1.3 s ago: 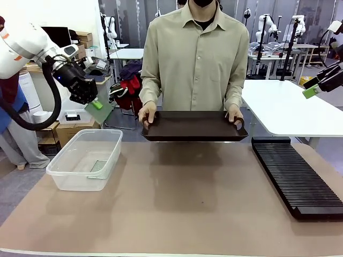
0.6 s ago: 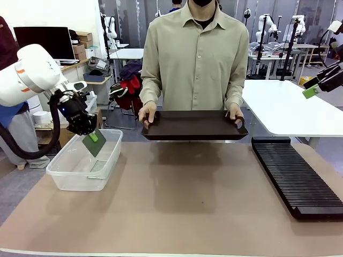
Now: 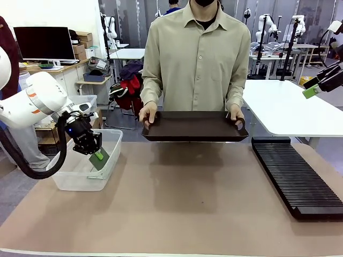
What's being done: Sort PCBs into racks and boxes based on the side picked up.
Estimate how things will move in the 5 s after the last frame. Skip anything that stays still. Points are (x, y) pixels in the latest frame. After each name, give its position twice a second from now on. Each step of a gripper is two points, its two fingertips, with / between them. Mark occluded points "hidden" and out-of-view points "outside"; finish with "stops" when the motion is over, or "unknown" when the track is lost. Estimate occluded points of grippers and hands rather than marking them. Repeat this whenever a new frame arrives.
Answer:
green circuit board: (99, 158) (98, 160) (97, 168) (95, 177) stops
robot's left gripper: (101, 159)/(100, 160) (101, 163)/(99, 164) (104, 158)/(92, 164) (101, 148)/(85, 155) (101, 131)/(84, 135) (102, 117)/(85, 119) (102, 119)/(85, 121) (102, 118)/(85, 120) (102, 118)/(85, 120) (102, 118)/(85, 120) (89, 103)/(77, 104)

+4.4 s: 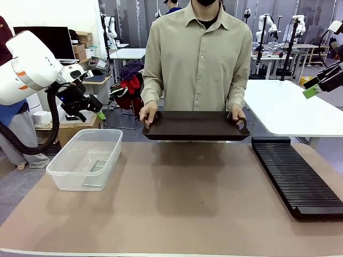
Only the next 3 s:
robot's left gripper: (102, 118)/(85, 120) (93, 108)/(80, 109) (79, 87)/(74, 86) (76, 78)/(73, 74) (77, 76)/(72, 70) (78, 72)/(72, 65) (79, 71)/(73, 65)

